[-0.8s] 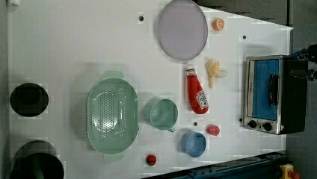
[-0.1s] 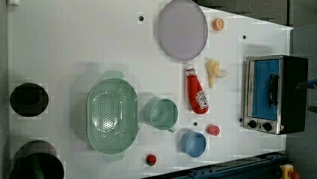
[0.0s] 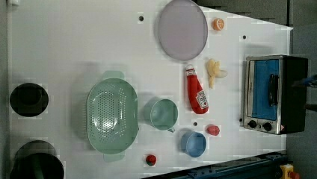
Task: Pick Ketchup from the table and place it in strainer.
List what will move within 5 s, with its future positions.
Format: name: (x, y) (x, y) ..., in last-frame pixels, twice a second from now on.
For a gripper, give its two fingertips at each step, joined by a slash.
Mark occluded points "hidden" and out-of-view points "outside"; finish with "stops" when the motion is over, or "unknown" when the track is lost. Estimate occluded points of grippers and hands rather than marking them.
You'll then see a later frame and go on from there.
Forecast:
red ketchup bottle: (197, 91) (197, 91) (197, 91) (197, 91) (197, 91) (202, 92) (207, 94) (222, 93) (234, 89) (208, 94) (168, 105)
black two-finger gripper: (292, 85)/(305, 83) (257, 89)/(259, 88) (227, 94)/(221, 94) (214, 98)/(208, 98) (201, 101)/(194, 100) (204, 103)/(197, 102) (208, 104)/(200, 104) (220, 104)/(212, 104) (230, 104)/(221, 103) (203, 110)/(194, 108) (163, 120)/(153, 119)

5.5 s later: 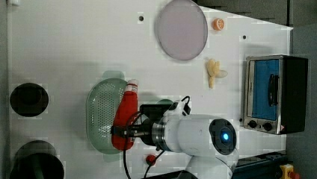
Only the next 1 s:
red ketchup bottle: (126, 117) (108, 120) (110, 120)
black two-finger gripper: (121, 131)/(111, 130) (117, 130)/(106, 129) (129, 118)/(120, 115)

